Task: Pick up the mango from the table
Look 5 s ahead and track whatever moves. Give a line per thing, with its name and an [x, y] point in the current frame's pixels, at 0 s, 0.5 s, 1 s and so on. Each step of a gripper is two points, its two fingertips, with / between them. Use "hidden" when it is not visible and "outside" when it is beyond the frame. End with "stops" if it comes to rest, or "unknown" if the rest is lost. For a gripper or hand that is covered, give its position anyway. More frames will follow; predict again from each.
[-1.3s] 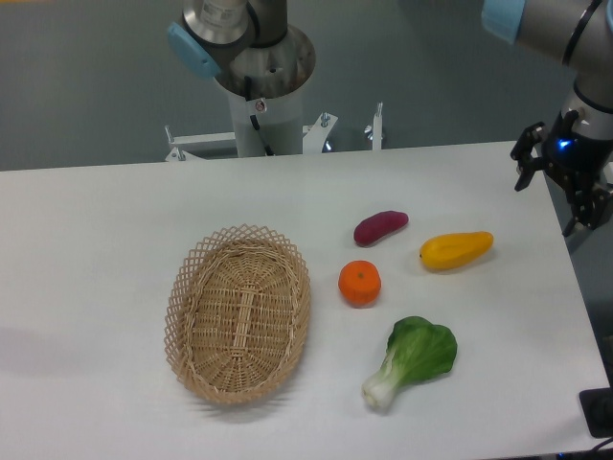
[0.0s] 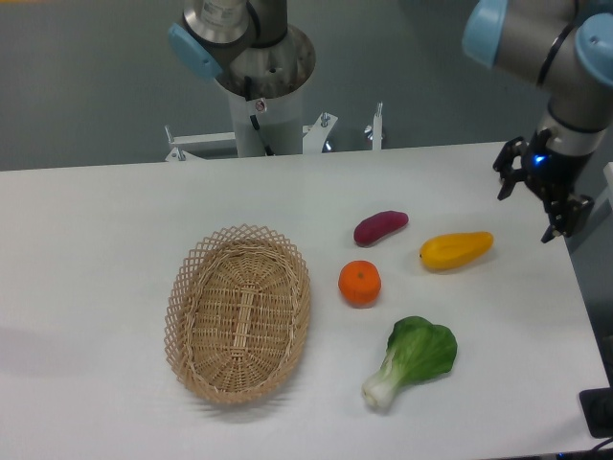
yellow mango: [456, 250] [456, 250] [456, 250] [456, 250] [456, 251] [452, 258] [446, 270] [439, 281] [417, 293] [374, 306] [351, 313]
gripper: [545, 238]/[505, 199] [525, 243]/[490, 205] [497, 254]/[466, 218] [482, 258]/[452, 221] [468, 265]/[440, 230] [465, 259]/[453, 243] [484, 258]/[469, 243] [486, 272]/[466, 256] [418, 311]/[395, 296] [371, 321]/[346, 307] [369, 314]/[344, 300]

